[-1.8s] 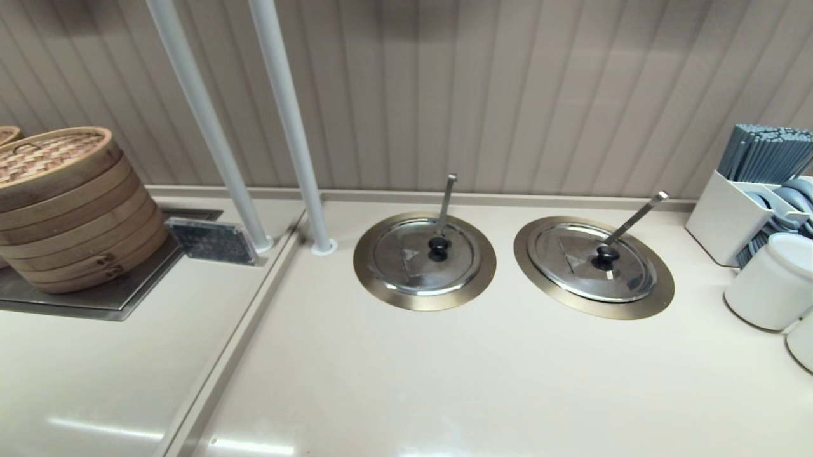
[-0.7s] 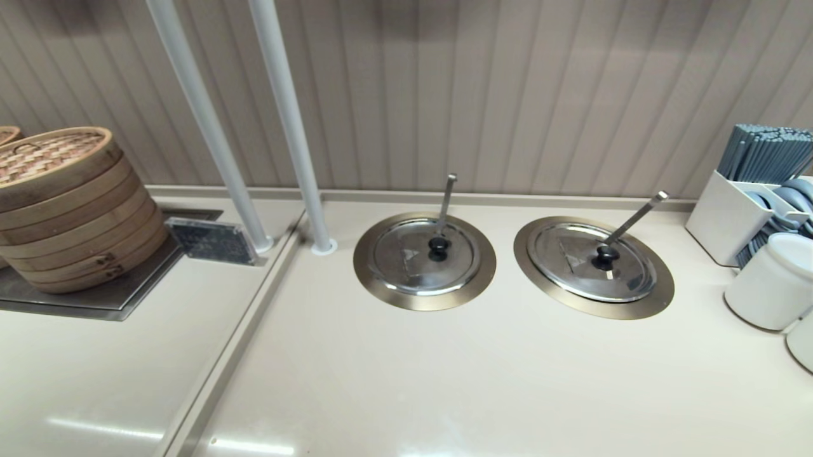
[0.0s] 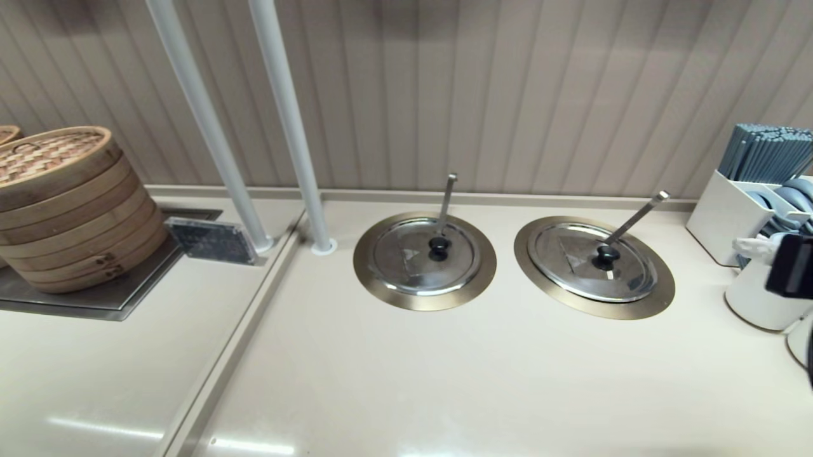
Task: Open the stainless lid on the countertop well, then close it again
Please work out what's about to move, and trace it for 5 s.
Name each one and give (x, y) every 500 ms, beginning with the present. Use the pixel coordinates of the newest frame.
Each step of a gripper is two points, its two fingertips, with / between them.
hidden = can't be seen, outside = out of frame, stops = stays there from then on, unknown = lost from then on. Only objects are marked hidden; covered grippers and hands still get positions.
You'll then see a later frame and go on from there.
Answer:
robot's right gripper: (737, 247)/(739, 247) (656, 202)/(657, 202) (623, 210)/(624, 211) (612, 219)/(613, 219) (603, 222)/(626, 226) (593, 228)/(634, 234) (585, 246)/(632, 252) (583, 249)/(631, 256) (576, 248)/(625, 255) stops

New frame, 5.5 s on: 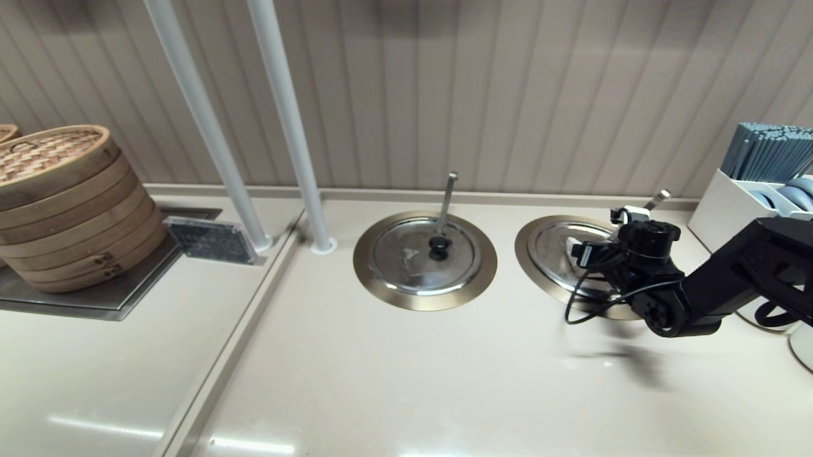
robot's right gripper: (569, 242)/(618, 250) (567, 237)/(617, 246) (561, 231)/(611, 240) (550, 226)/(600, 235) (530, 230)/(579, 237) (517, 233)/(566, 240) (497, 234)/(549, 239) (540, 211)/(594, 220) (582, 204)/(635, 217) (589, 211)/(638, 224) (591, 213)/(637, 225)

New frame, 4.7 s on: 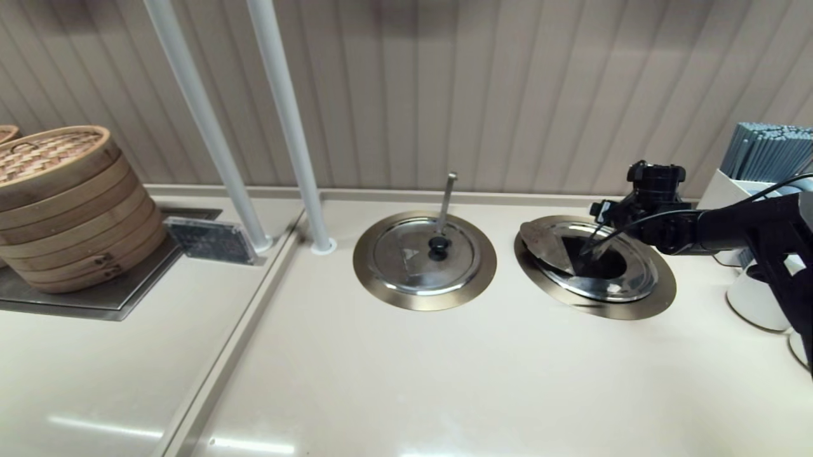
long-handled steel ladle: (619, 230) (615, 232) (615, 231) (615, 230) (616, 223) (622, 210) (626, 211) (627, 217) stops
robot's right gripper: (590, 210)/(637, 222) (590, 216)/(636, 229) (599, 216)/(627, 224) (614, 215)/(615, 216) (614, 213)/(615, 214) (628, 193)/(629, 194) (627, 190)/(628, 190) (641, 214)/(642, 214) (639, 198)/(640, 198) (616, 199)/(616, 199) (633, 205)/(635, 205)

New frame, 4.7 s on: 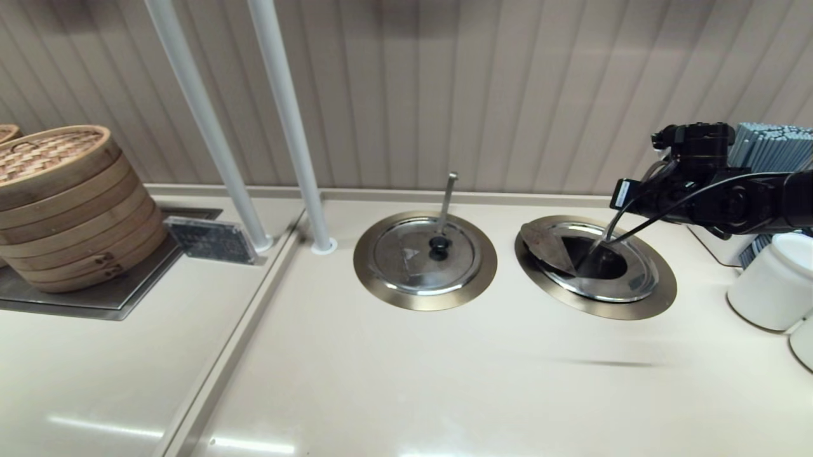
robot's right gripper: (625, 201)/(626, 201) (635, 208)/(636, 209) (624, 213)/(625, 213) (607, 203)/(608, 203) (628, 202)/(629, 202) (636, 198)/(637, 198) (616, 202)/(617, 203) (614, 200)/(615, 201) (635, 198)/(636, 198) (622, 204)/(624, 205) (632, 231)/(633, 232)

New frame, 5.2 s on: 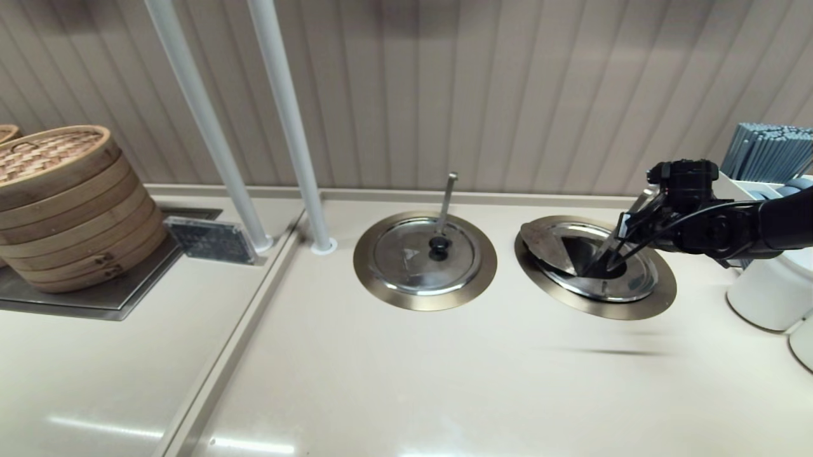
robot's right gripper: (634, 233)/(635, 233) (628, 232)/(629, 232) (617, 230)/(641, 235) (609, 225)/(649, 235) (606, 215)/(643, 224) (594, 222)/(630, 230) (590, 217)/(624, 226) (587, 216)/(620, 225) (588, 215)/(615, 223) (602, 215)/(603, 216) (605, 215)/(606, 215)

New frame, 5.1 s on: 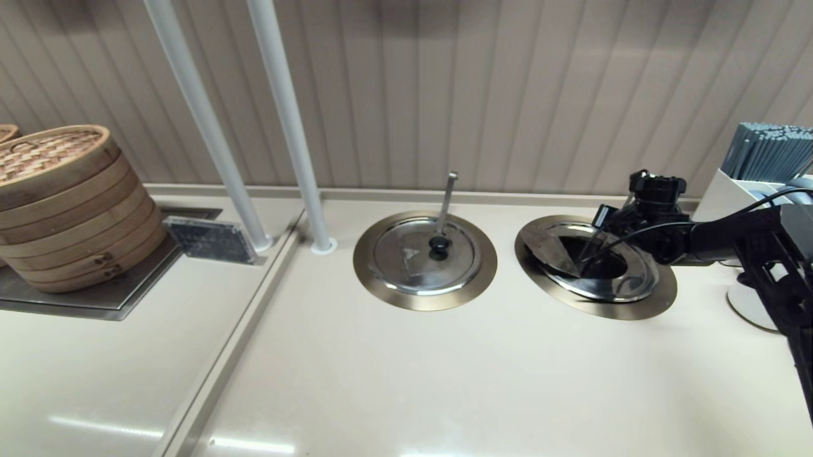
long-handled steel ladle: (614, 228) (620, 214) (617, 207) (630, 212) (641, 217) (635, 217) (628, 217) (616, 218) (624, 223) (633, 225) (619, 221)
robot's right gripper: (607, 218)/(609, 218) (625, 194)/(626, 194) (616, 184)/(618, 184) (638, 195)/(640, 195) (639, 188)/(640, 188) (603, 186)/(604, 186) (636, 200)/(637, 200) (608, 190)/(609, 190) (616, 210)/(617, 210) (645, 204)/(646, 204) (611, 199)/(613, 200)

